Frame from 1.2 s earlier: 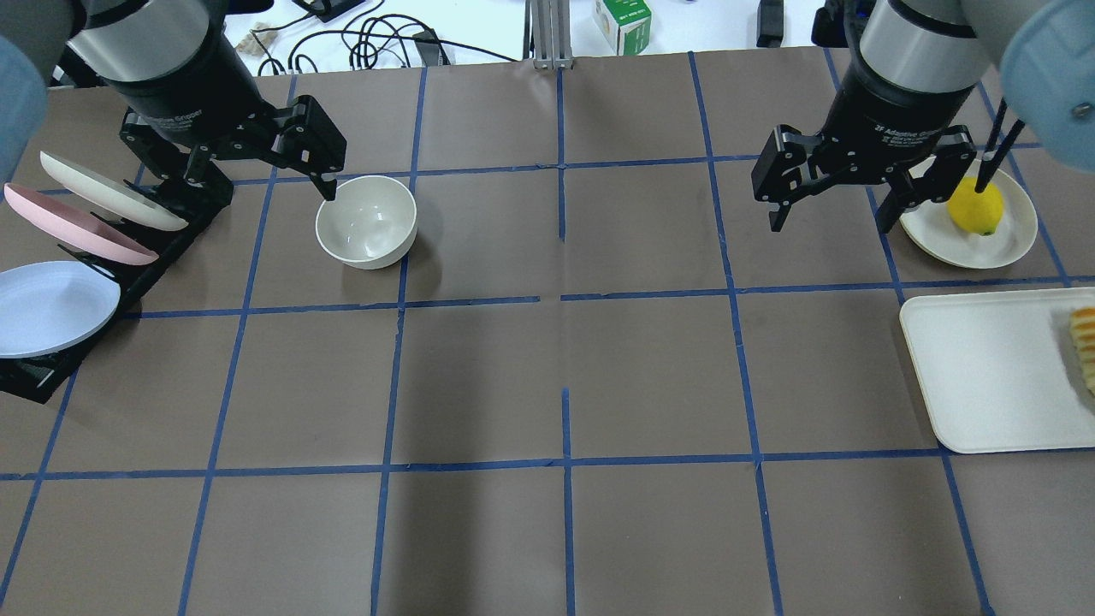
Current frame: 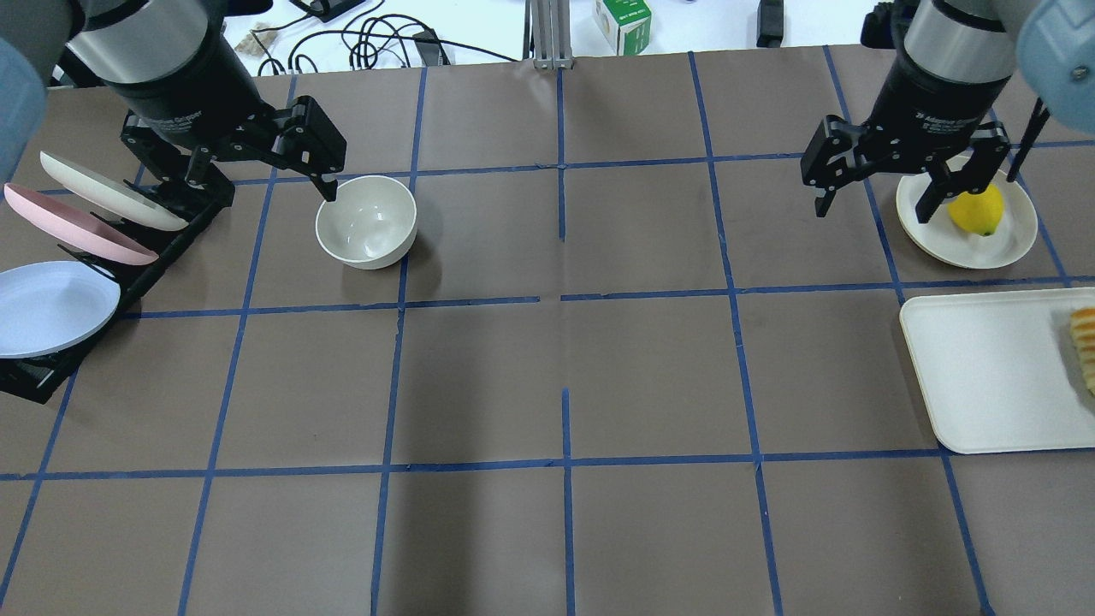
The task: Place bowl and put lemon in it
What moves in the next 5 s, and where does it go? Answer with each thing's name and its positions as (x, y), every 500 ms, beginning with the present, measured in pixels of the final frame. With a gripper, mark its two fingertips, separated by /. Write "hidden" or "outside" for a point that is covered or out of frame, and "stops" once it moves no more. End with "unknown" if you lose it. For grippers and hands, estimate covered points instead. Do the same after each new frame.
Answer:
white bowl: (366, 222) (366, 222) (366, 222) (366, 222) (366, 222) (366, 222) (371, 222) (422, 221) (491, 230) (549, 254) (558, 268)
yellow lemon: (975, 205) (975, 205) (975, 205) (975, 205) (975, 205) (975, 205) (975, 205) (980, 198) (969, 188) (901, 178) (811, 181)
robot's left gripper: (237, 198)/(331, 193) (247, 191)/(332, 187) (247, 179)/(317, 174) (279, 194)/(340, 190) (294, 220)/(349, 217) (312, 227)/(351, 225) (338, 231)/(338, 230) (353, 226)/(353, 226) (451, 243)/(451, 243) (510, 268)/(510, 268) (512, 285)/(512, 285)
robot's right gripper: (819, 213)/(912, 219) (894, 181)/(978, 183) (922, 175)/(997, 170) (948, 190)/(1015, 180) (953, 200)/(1017, 192) (952, 202)/(1014, 195) (950, 204)/(1007, 198) (959, 206)/(998, 201) (958, 186)/(999, 183) (882, 172)/(927, 173) (781, 174)/(826, 177)

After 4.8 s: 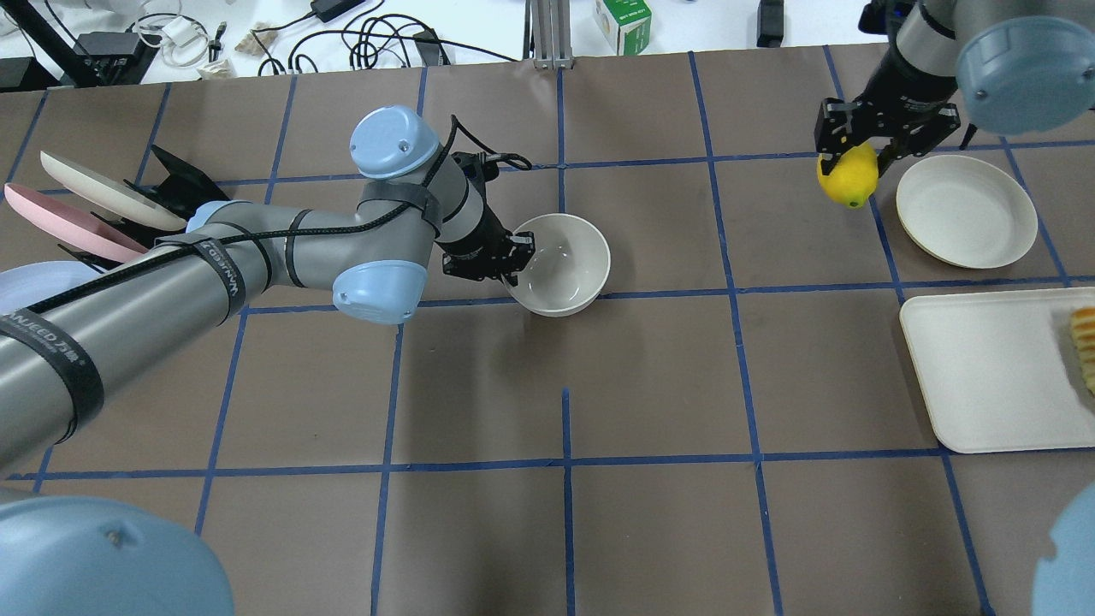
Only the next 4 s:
yellow lemon: (849, 176) (757, 187) (678, 207) (603, 239) (563, 264) (556, 281) (553, 289) stops
robot's left gripper: (513, 279)/(513, 279) (501, 286)/(522, 281) (430, 257)/(487, 245) (332, 217)/(399, 211) (276, 196)/(355, 193) (254, 199)/(338, 196) stops
robot's right gripper: (826, 171)/(871, 173) (726, 183)/(772, 186) (656, 205)/(701, 207) (583, 234)/(626, 236) (536, 266)/(577, 268) (534, 281)/(573, 283) (534, 287)/(573, 289) (527, 259)/(588, 262) (562, 218)/(633, 223)

